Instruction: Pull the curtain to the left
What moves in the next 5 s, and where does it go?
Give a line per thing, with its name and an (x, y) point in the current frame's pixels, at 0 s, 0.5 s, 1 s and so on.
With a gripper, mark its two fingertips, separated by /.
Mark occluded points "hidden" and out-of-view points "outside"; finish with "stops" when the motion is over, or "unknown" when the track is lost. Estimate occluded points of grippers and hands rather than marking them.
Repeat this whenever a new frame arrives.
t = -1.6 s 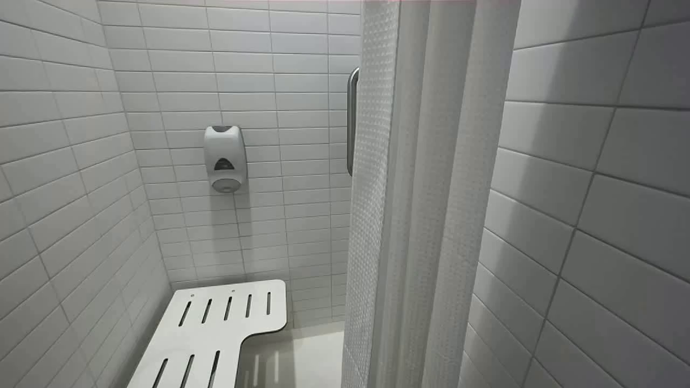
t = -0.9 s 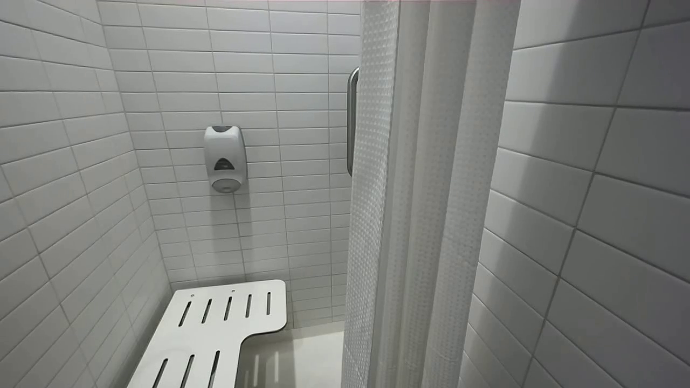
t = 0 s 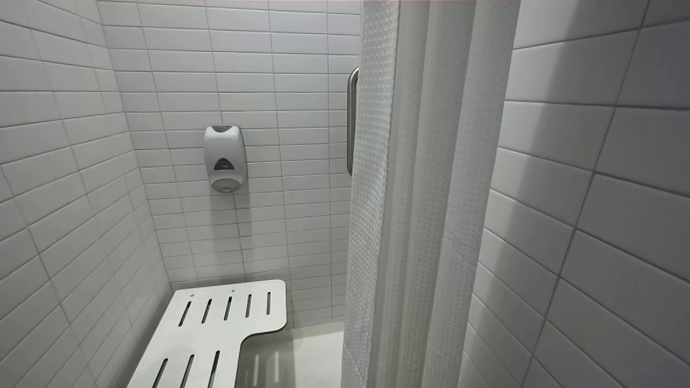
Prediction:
black robot gripper: outside outside (43, 174)/(106, 147) (158, 130)/(219, 105) (175, 130)/(233, 106) (208, 119)/(265, 91) (256, 106)/(316, 76) (302, 90)/(368, 56) (344, 73)/(418, 32) (354, 71)/(429, 29) (354, 71)/(429, 29)

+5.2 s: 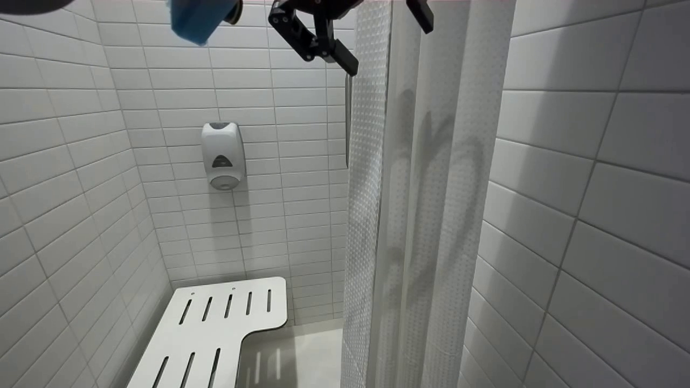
white shower curtain: (423, 183) (423, 183) (423, 183) (419, 183) (410, 183) (394, 183) (367, 182) (337, 182) (299, 181) (266, 182) (237, 185)
black robot gripper: (355, 71)/(429, 29) (327, 76)/(391, 50) (331, 61)/(395, 40) (356, 57)/(393, 44) (344, 50)/(348, 48) (303, 52)/(308, 50) (243, 54)/(247, 52) (183, 56)/(187, 53) (108, 57)/(112, 54) outside outside

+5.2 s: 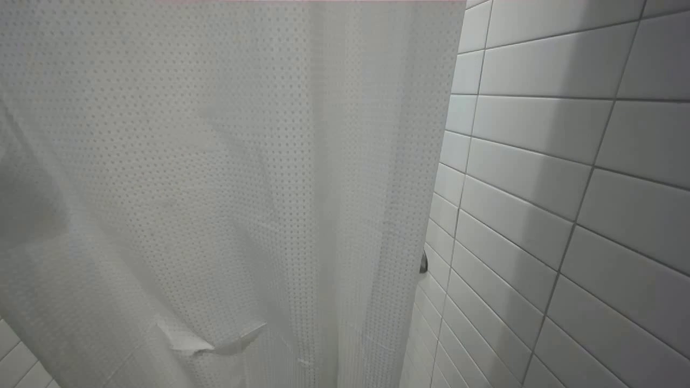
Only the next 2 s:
white shower curtain: (225, 185) (213, 189) (212, 190) (213, 190) (220, 190)

